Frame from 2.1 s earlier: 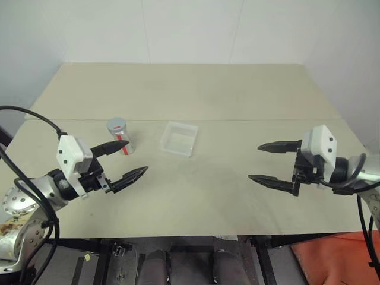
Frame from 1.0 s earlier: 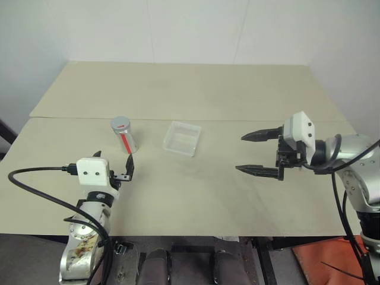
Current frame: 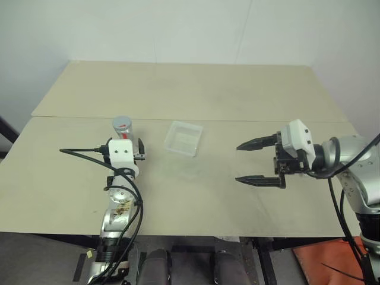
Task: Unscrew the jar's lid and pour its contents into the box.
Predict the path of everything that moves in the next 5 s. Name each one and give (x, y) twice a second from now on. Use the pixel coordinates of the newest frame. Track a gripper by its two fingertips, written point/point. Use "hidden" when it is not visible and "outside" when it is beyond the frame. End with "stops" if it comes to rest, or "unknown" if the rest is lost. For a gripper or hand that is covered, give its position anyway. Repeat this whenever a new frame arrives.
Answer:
silver jar with red stripe: (126, 137) (126, 137) (128, 136) (136, 132) (148, 130) (173, 135) (181, 135) (182, 140) (187, 161) (186, 165) (174, 153)
grey lid with red arrow: (121, 123) (121, 123) (123, 122) (132, 115) (145, 110) (172, 115) (180, 116) (182, 121) (190, 146) (192, 152) (176, 137)
left gripper: (112, 137)/(140, 138) (115, 133)/(141, 133) (119, 130)/(143, 131) (131, 126)/(151, 131) (148, 123)/(162, 133) (181, 128)/(186, 143) (189, 128)/(194, 144) (190, 132)/(194, 150) (195, 152)/(195, 175) (195, 157)/(192, 179) (181, 146)/(184, 163)
right gripper: (236, 148)/(235, 179) (236, 151)/(235, 181) (234, 149)/(233, 180) (230, 134)/(226, 165) (219, 115)/(210, 146) (186, 93)/(171, 120) (181, 100)/(165, 123) (176, 110)/(169, 130) (175, 135)/(184, 165) (172, 141)/(189, 179) (184, 108)/(179, 140)

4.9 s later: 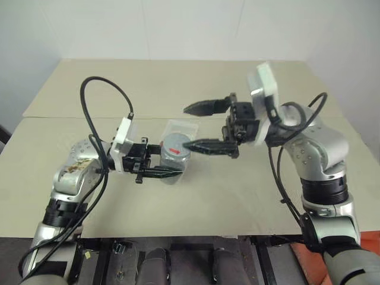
silver jar with red stripe: (174, 161) (175, 122) (176, 122) (175, 122) (173, 136) (173, 146) (173, 149) (170, 148) (169, 135) (169, 131) (168, 132)
grey lid with red arrow: (177, 146) (173, 102) (175, 102) (174, 102) (173, 119) (173, 128) (173, 132) (169, 131) (168, 117) (168, 113) (167, 114)
left gripper: (183, 153)/(183, 172) (173, 116)/(185, 128) (174, 115)/(186, 128) (173, 115)/(186, 127) (178, 129)/(186, 143) (181, 137)/(185, 155) (181, 140)/(184, 160) (178, 139)/(180, 158) (172, 127)/(181, 143) (171, 124)/(181, 138) (170, 125)/(180, 139)
right gripper: (183, 111)/(182, 145) (188, 98)/(168, 120) (183, 91)/(159, 109) (178, 96)/(159, 110) (175, 110)/(161, 130) (173, 118)/(163, 142) (168, 122)/(159, 151) (174, 121)/(162, 151) (177, 104)/(156, 127) (174, 97)/(150, 116) (176, 102)/(152, 121)

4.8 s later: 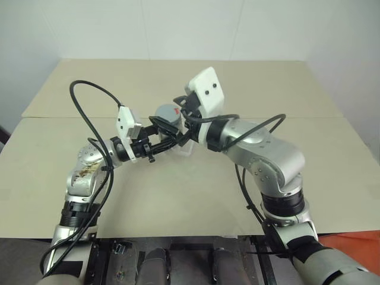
silver jar with red stripe: (170, 132) (166, 131) (163, 134) (163, 137) (160, 136) (160, 135) (163, 136) (163, 138) (164, 152) (165, 166) (164, 166)
grey lid with red arrow: (168, 114) (165, 114) (161, 116) (161, 120) (157, 119) (158, 117) (161, 118) (161, 121) (170, 113) (178, 106) (187, 105)
left gripper: (171, 125)/(181, 139) (168, 125)/(177, 139) (166, 127)/(175, 140) (167, 130)/(176, 144) (164, 129)/(173, 143) (166, 128)/(173, 142) (169, 129)/(176, 144) (169, 131)/(176, 147) (171, 145)/(176, 162) (174, 160)/(175, 176) (173, 160)/(174, 176)
right gripper: (173, 100)/(149, 118) (180, 104)/(157, 125) (192, 102)/(169, 122) (195, 101)/(172, 120) (204, 103)/(184, 123) (187, 107)/(171, 129) (171, 106)/(154, 127) (161, 110)/(148, 128) (168, 102)/(157, 122) (174, 95)/(166, 116) (183, 93)/(176, 114)

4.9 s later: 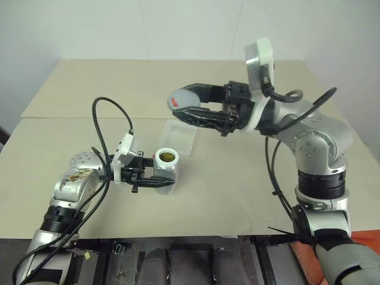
silver jar with red stripe: (166, 172) (159, 144) (153, 117) (153, 97) (179, 105) (170, 95) (153, 100) (143, 125) (143, 134) stops
grey lid with red arrow: (183, 102) (199, 119) (215, 136) (228, 150) (230, 150) (230, 150) (230, 150) (230, 150) (230, 150) stops
left gripper: (175, 165)/(175, 182) (162, 138)/(170, 152) (149, 111)/(164, 123) (147, 91)/(165, 100) (186, 98)/(191, 103) (172, 92)/(180, 88) (148, 96)/(163, 101) (136, 121)/(153, 124) (134, 130)/(154, 132) (132, 141)/(154, 145) (120, 146)/(139, 165)
right gripper: (179, 90)/(172, 112) (199, 102)/(189, 122) (220, 114)/(207, 131) (234, 124)/(219, 140) (221, 126)/(211, 145) (221, 125)/(211, 144) (221, 125)/(210, 143) (224, 126)/(214, 144) (226, 127)/(216, 146) (226, 129)/(216, 148) (233, 138)/(223, 158)

